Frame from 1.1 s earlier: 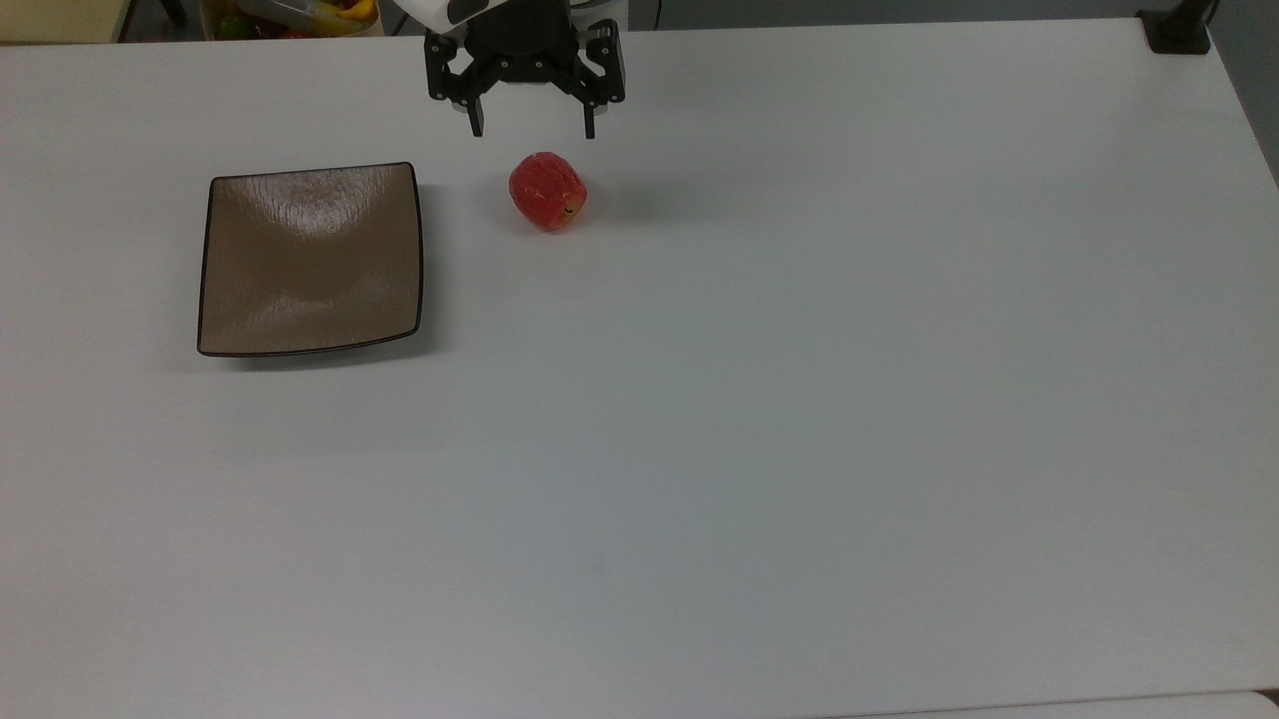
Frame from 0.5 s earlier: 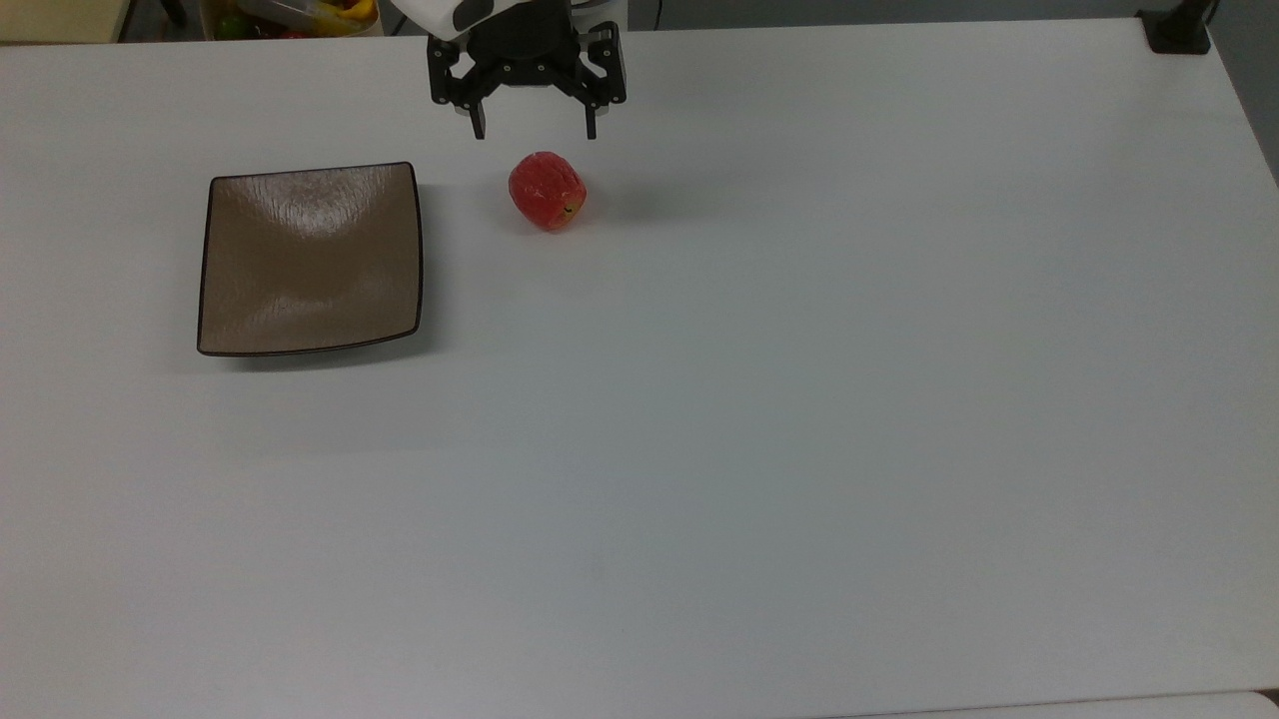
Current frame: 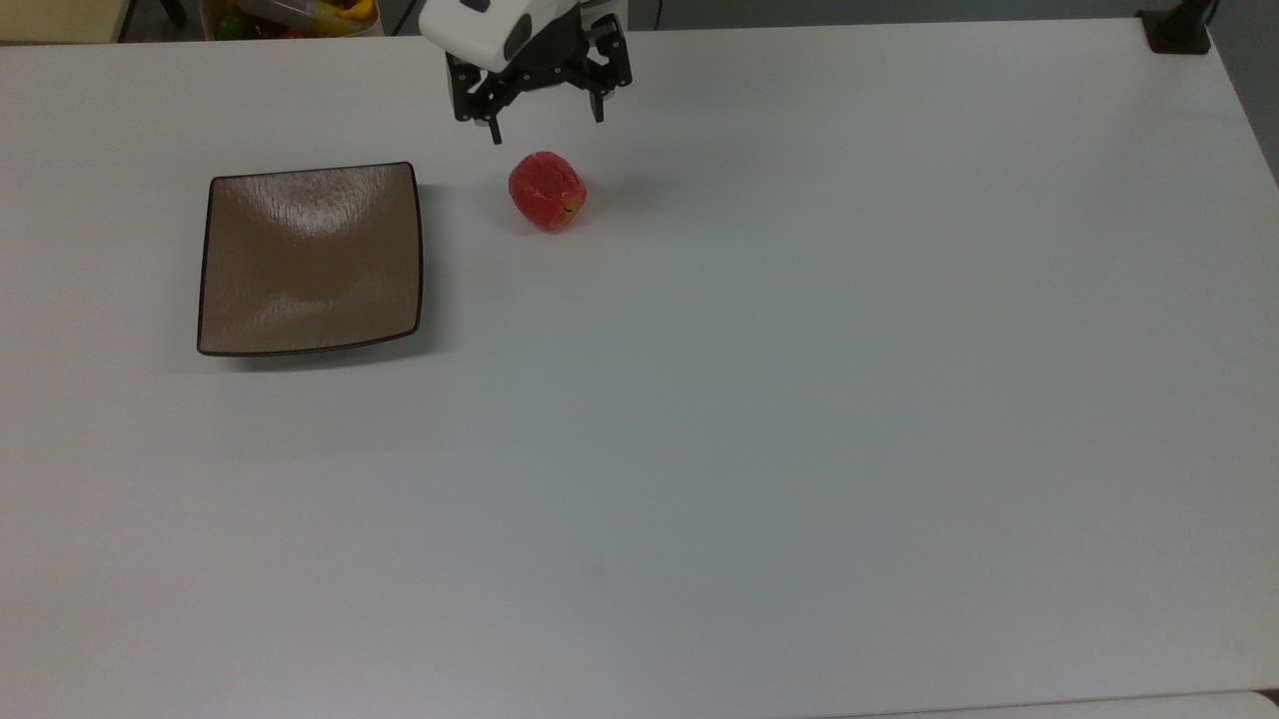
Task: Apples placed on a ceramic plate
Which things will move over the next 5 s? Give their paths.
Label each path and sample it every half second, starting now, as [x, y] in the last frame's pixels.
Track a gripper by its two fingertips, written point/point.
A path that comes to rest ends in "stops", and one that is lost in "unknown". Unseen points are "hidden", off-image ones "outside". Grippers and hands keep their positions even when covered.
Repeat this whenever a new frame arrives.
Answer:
red apple: [548, 190] [548, 190] [548, 190] [549, 189] [548, 185] [508, 182] [412, 199] [388, 220] [374, 257] [260, 241] [323, 266]
gripper: [500, 135]/[592, 115] [506, 157]/[584, 122] [505, 198]/[575, 161] [519, 198]/[574, 165] [525, 196]/[570, 169] [481, 175]/[534, 152] [371, 192]/[436, 179] [342, 195]/[407, 181] [303, 201]/[388, 181] stops

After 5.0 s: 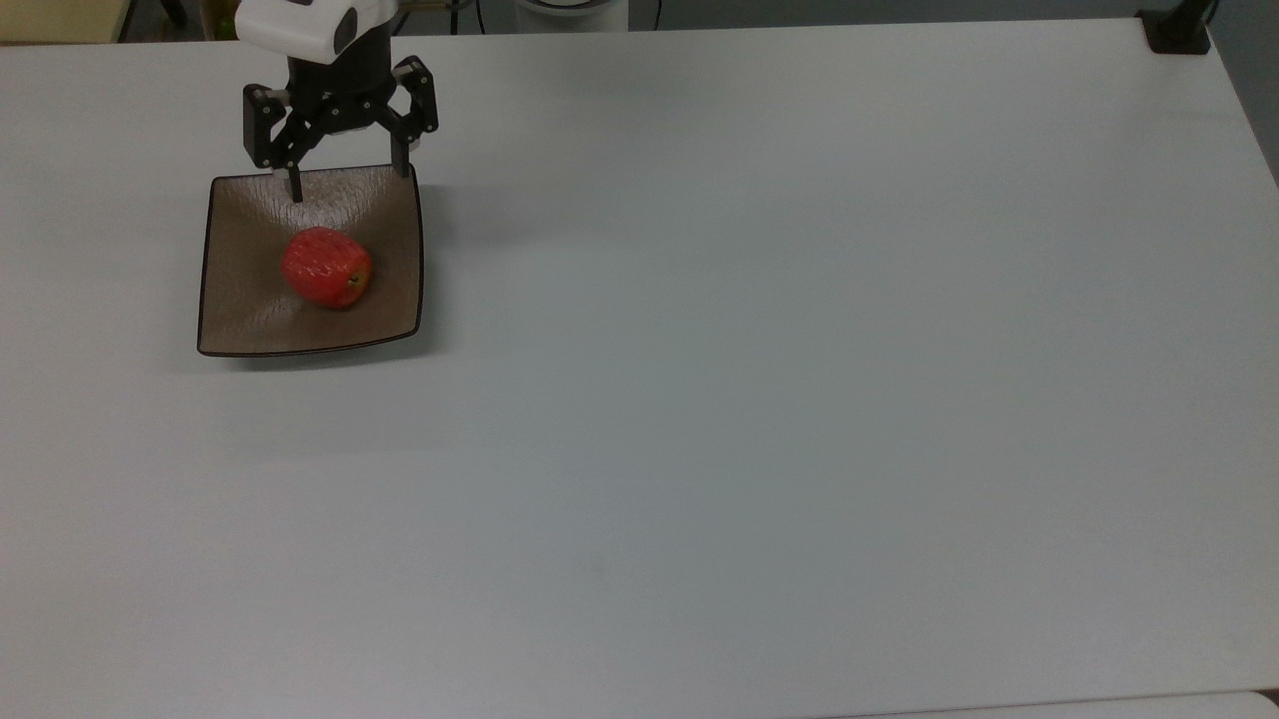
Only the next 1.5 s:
gripper: [300, 194]/[396, 173] [376, 113]/[478, 95] [478, 101]/[579, 88] [478, 101]/[578, 89]

